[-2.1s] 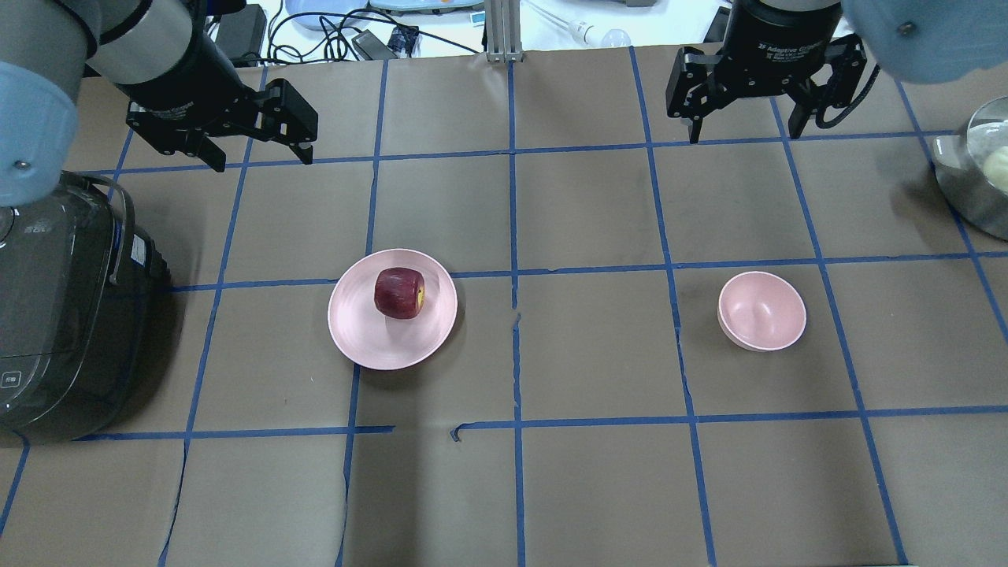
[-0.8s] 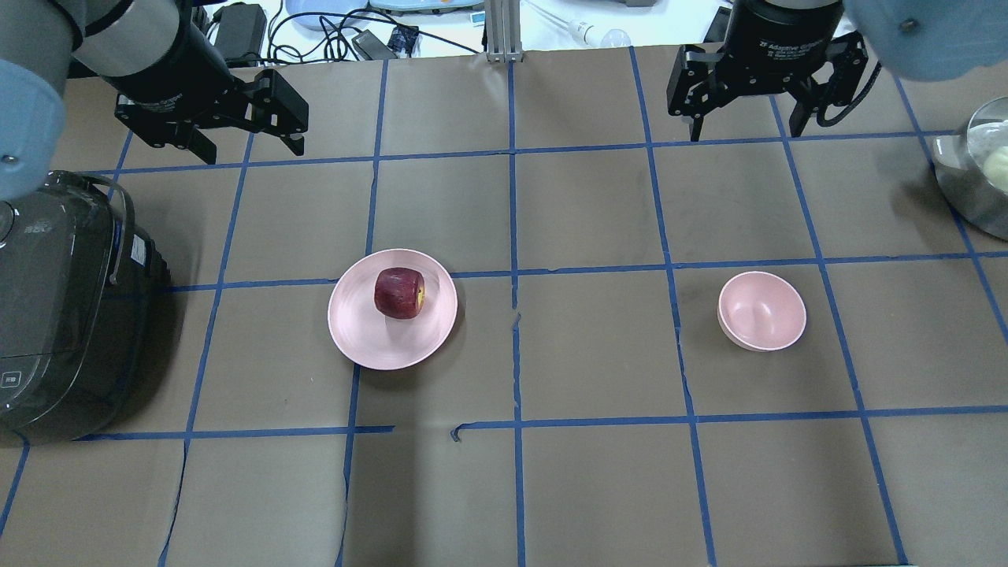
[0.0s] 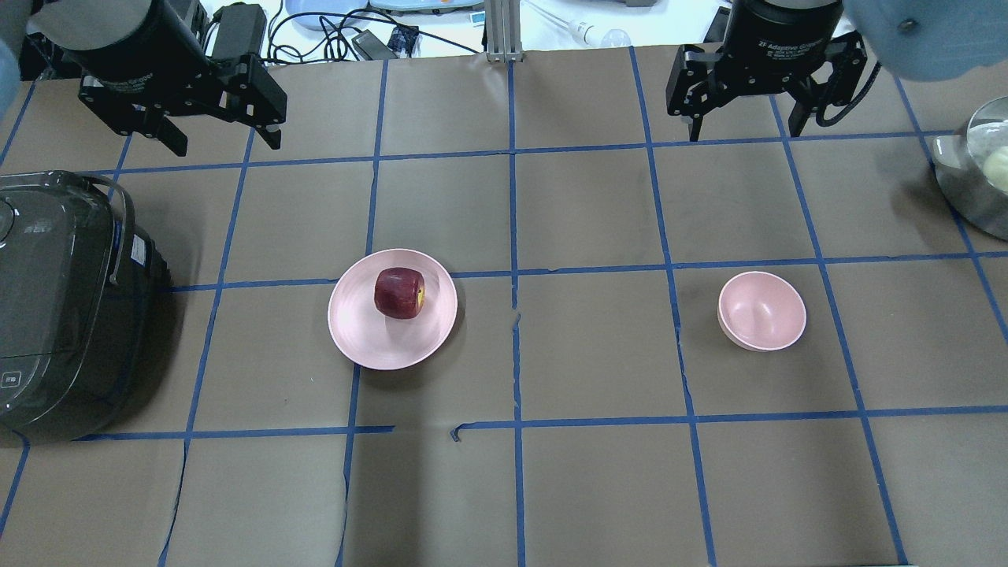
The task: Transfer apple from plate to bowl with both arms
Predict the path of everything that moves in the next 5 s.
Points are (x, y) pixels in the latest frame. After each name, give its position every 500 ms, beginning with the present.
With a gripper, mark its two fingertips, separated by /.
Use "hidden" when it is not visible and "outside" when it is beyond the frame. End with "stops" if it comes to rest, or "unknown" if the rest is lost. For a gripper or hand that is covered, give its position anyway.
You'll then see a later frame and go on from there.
small pink bowl: (762, 310) (762, 310) (762, 310) (762, 310) (762, 310) (762, 310) (762, 310) (763, 310) (763, 308) (763, 306) (710, 294)
robot's left gripper: (188, 149)/(274, 142) (187, 154)/(273, 147) (185, 151)/(272, 143) (184, 148)/(270, 140) (188, 156)/(273, 146) (228, 186)/(305, 175) (293, 213)/(361, 207) (329, 248)/(391, 242) (362, 276)/(420, 270) (375, 289)/(430, 284) (388, 291)/(427, 288)
robot's right gripper: (698, 132)/(789, 129) (697, 132)/(788, 130) (694, 129)/(785, 127) (692, 130)/(782, 128) (674, 126)/(760, 126) (705, 143)/(789, 142) (782, 224)/(853, 227) (779, 286)/(834, 290) (777, 312)/(810, 314) (797, 307)/(800, 307) (747, 293)/(749, 293)

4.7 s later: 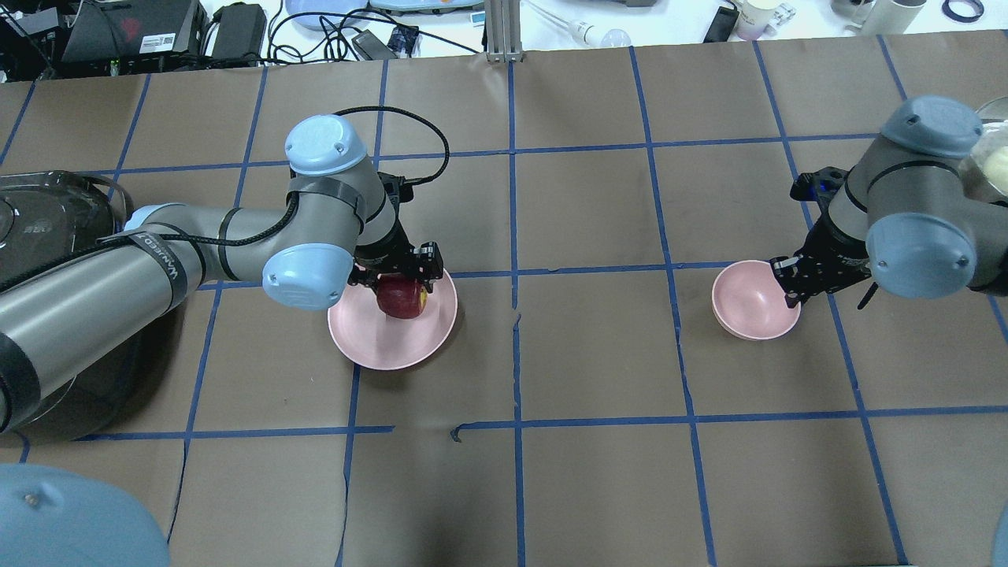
dark red apple: (402, 293) (401, 282) (399, 254) (454, 254) (508, 257) (549, 280) (589, 304) (605, 316) stops
small pink bowl: (756, 299) (669, 294) (603, 310) stops
robot's left gripper: (381, 290)/(430, 286) (385, 278)/(425, 275) (382, 251)/(425, 248) (414, 249)/(457, 242) (496, 255)/(540, 245) (563, 277)/(608, 269) (580, 302)/(625, 298) (586, 309)/(630, 307) (573, 298)/(634, 296) (515, 279)/(578, 281) (349, 234)/(417, 232)
robot's right gripper: (788, 300)/(791, 300) (701, 297)/(703, 297) (642, 314)/(644, 314) (639, 272)/(674, 277) (660, 179)/(736, 186) (676, 140)/(761, 147) (678, 140)/(764, 146) stops

